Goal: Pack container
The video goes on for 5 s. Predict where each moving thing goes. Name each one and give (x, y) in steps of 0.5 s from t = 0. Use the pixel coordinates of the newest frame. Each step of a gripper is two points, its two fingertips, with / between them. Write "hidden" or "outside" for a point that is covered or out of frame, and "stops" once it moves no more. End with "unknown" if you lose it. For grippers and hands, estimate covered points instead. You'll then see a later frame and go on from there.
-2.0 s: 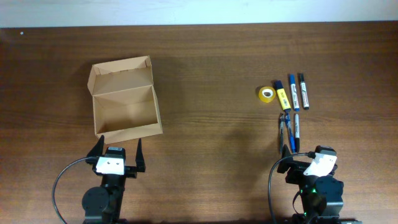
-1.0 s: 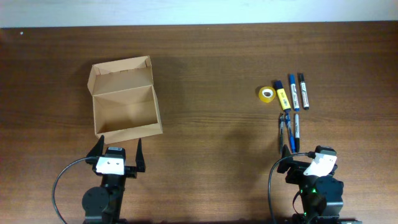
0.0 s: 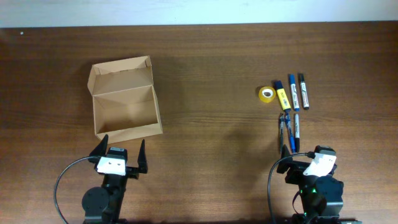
open cardboard box: (125, 100) (125, 100) (125, 100) (125, 100) (125, 100) (126, 99) (131, 92) (136, 85) (149, 68) (195, 68) (202, 88)
robot's left gripper: (109, 136)/(142, 140) (119, 137)/(149, 141) (109, 100)/(143, 104) (126, 97)/(156, 102) (130, 112)/(149, 109) (144, 99)/(164, 96) (150, 105)/(164, 102) (158, 108)/(159, 108) (187, 79)/(187, 79) (230, 87)/(230, 87) (234, 101)/(234, 101)
robot's right gripper: (285, 146)/(316, 151) (284, 135)/(312, 138) (315, 97)/(349, 107) (365, 84)/(396, 104) stops

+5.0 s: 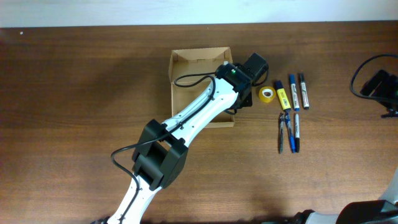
robot's left gripper: (234, 101)/(234, 101) (229, 102)/(239, 101) (221, 79)/(236, 81) (170, 50)/(187, 51) (30, 78)/(55, 70) (72, 118)/(100, 109) (79, 129)/(109, 118) stops
robot's right gripper: (366, 85)/(397, 105) (366, 85)/(397, 105) (366, 86)/(397, 105) (366, 85)/(397, 105) (367, 78)/(397, 98) (320, 79)/(348, 93) (256, 73)/(285, 76) (250, 86)/(275, 89) (249, 89)/(272, 93) (246, 91)/(268, 93) (254, 94)/(262, 95)

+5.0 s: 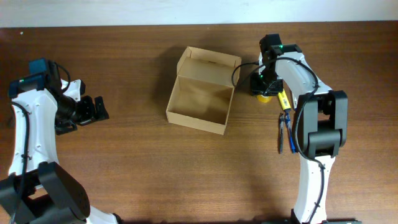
yellow tape roll: (264, 94) (265, 84) (268, 63) (271, 42) (273, 43) (273, 43) (273, 43) (273, 44) (274, 46) (272, 57) (258, 68)
robot's right gripper: (254, 94)/(262, 95) (258, 91)/(259, 91) (259, 56)/(259, 56) (217, 68)/(217, 68) (260, 42)/(261, 42) (274, 41)/(275, 42) (281, 40)/(281, 40) (280, 32)/(280, 32) (276, 43)/(276, 43) (274, 58)/(274, 58) (255, 69)/(255, 69)

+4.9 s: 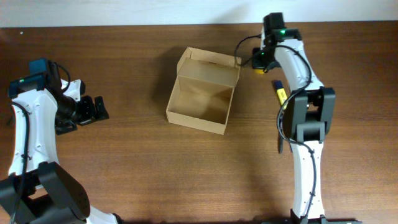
yellow tape roll: (260, 67) (252, 72) (252, 72) (252, 72) (251, 73) (250, 73) (250, 74) (253, 74) (261, 64) (265, 54) (229, 65)
robot's right gripper: (259, 66)/(259, 66) (255, 57)/(256, 57) (268, 55)/(268, 55) (262, 66)/(267, 67) (256, 72)/(265, 72) (249, 71)/(257, 72) (252, 73)/(260, 73) (257, 74)/(258, 74) (273, 67)/(273, 67) (274, 49)/(274, 49) (233, 61)/(233, 61)

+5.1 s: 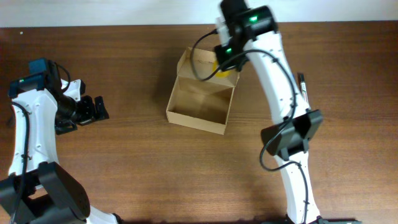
yellow tape roll: (221, 68) (201, 87) (200, 101) (200, 106) stops
yellow highlighter: hidden (282, 96) (282, 96) (282, 96) (282, 96) (282, 96) (282, 96) (282, 96) (279, 97) (277, 80) (261, 65)
robot's right gripper: (223, 66)/(223, 66) (204, 83)/(205, 83) (201, 96)/(202, 96) (199, 97)/(205, 93) (234, 55)/(243, 50) (289, 83)/(303, 83) (277, 98)/(289, 97) (273, 95)/(286, 94) (278, 97)/(279, 97) (279, 81)/(280, 81) (240, 49)/(242, 49)

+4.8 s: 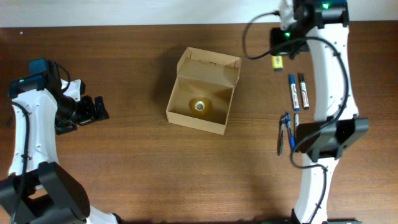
yellow highlighter: (277, 54) (237, 80) (205, 103) (206, 108) (208, 114) (209, 119) stops
white marker with blue cap: (294, 93) (294, 93) (294, 93) (294, 93) (294, 93) (294, 93) (294, 93) (294, 93) (292, 93) (289, 93) (276, 60)
robot's right gripper: (271, 50)/(273, 50) (205, 72)/(206, 71) (199, 105)/(200, 104) (198, 116)/(203, 107) (198, 97)/(205, 88) (288, 40)/(302, 36) (286, 80)/(297, 80) (284, 92)/(295, 92) (287, 94)/(298, 94) (291, 98)/(291, 98) (282, 64)/(283, 64)

